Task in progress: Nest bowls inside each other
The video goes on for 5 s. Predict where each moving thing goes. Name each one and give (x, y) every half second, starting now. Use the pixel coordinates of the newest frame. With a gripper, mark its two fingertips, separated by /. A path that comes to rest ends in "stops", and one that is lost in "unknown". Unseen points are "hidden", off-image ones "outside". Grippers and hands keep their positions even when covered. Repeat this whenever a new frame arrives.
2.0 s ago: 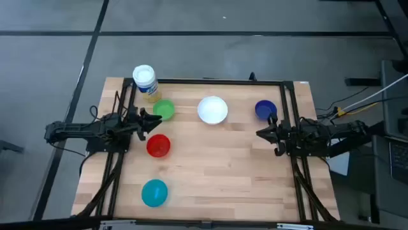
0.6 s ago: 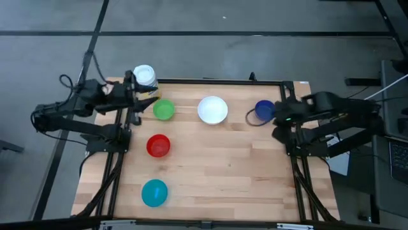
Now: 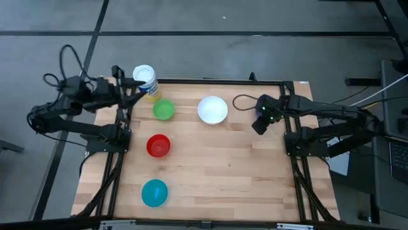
dark blue bowl: (266, 110) (266, 110) (266, 110) (261, 109) (233, 104) (214, 107) (211, 112) stops
robot's left gripper: (146, 83)/(147, 91) (142, 81)/(144, 89) (139, 79)/(140, 87) (139, 79)/(140, 87) (141, 83)/(142, 91) (139, 84)/(140, 93) (134, 85)/(134, 93) (133, 86)/(133, 94) (123, 89)/(123, 97) (140, 93)/(141, 100) (158, 113)/(159, 117)
robot's right gripper: (258, 122)/(261, 119) (259, 119)/(261, 117) (258, 117)/(261, 114) (259, 118)/(259, 118) (227, 112)/(227, 112) (210, 115)/(210, 115) (209, 117)/(210, 114) (208, 117)/(209, 115) (225, 127)/(225, 126) (247, 139)/(246, 138) (248, 144)/(247, 143)

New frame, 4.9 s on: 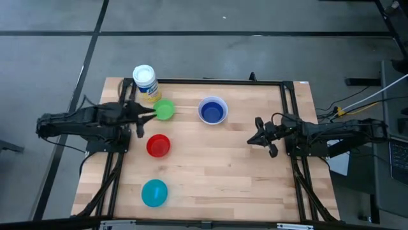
green bowl: (164, 109) (164, 109) (164, 109) (171, 109) (204, 108) (214, 108) (213, 108) stops
robot's left gripper: (156, 111)/(157, 115) (163, 119)/(164, 123) (170, 116)/(172, 120) (176, 116)/(177, 116) (209, 120)/(209, 121) (214, 116)/(214, 118) (209, 120)/(209, 124) (177, 148)/(178, 151) (164, 155)/(165, 159) (164, 156)/(166, 159) (163, 145)/(165, 148)
robot's right gripper: (248, 143)/(247, 142) (248, 146)/(247, 145) (248, 148)/(247, 147) (248, 151)/(248, 150) stops

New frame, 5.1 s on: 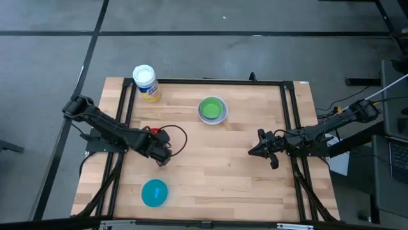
red bowl: (155, 139) (155, 139) (156, 118) (157, 109) (158, 113) (158, 112) (158, 112) hidden (169, 110) (195, 104) (211, 102)
robot's left gripper: (159, 144)/(161, 147) (159, 151)/(161, 154) (162, 150)/(164, 154) (160, 132)/(161, 136) (158, 121)/(159, 124) (162, 130)/(163, 133) (162, 124)/(163, 128) (161, 123)/(162, 126) (165, 125)/(165, 125) (204, 110)/(204, 110) (214, 113)/(214, 113)

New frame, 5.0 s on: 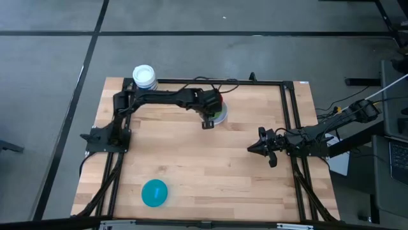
red bowl: (211, 102) hidden hidden hidden (212, 110) (212, 110) (212, 110) (212, 110) (212, 110) hidden hidden
teal bowl: (154, 193) (154, 193) (154, 193) (154, 193) (154, 193) (154, 193) (165, 189) (187, 160) (212, 116) (212, 113) (212, 111)
robot's left gripper: (214, 113)/(214, 113) (214, 115)/(214, 118) (218, 113)/(218, 117) (204, 130)/(204, 130) (166, 173)/(166, 174) (157, 178)/(157, 183) (158, 176)/(158, 180) (203, 131)/(203, 131) (210, 110)/(210, 110) (211, 102)/(211, 102) (207, 101)/(208, 104)
robot's right gripper: (248, 150)/(248, 149) (248, 151)/(248, 150) (249, 154)/(249, 153) (251, 157)/(251, 156) (253, 167)/(253, 166) (253, 165)/(252, 165) stops

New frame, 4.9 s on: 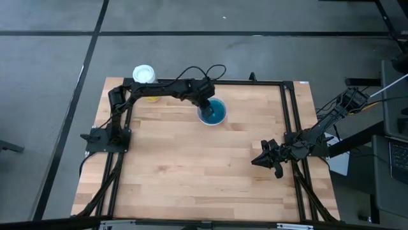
robot's left gripper: (208, 103)/(209, 105) (212, 93)/(214, 97) (180, 93)/(180, 93) (173, 105)/(173, 105) (160, 101)/(160, 101) (166, 110)/(166, 110) (160, 113)/(160, 113) stops
robot's right gripper: (252, 163)/(252, 162) (253, 162)/(252, 161) (258, 136)/(258, 135) (257, 135)/(257, 134) (257, 130)/(257, 129) (257, 127)/(257, 127) (257, 127)/(257, 127) (257, 125)/(257, 125) (258, 116)/(258, 115) stops

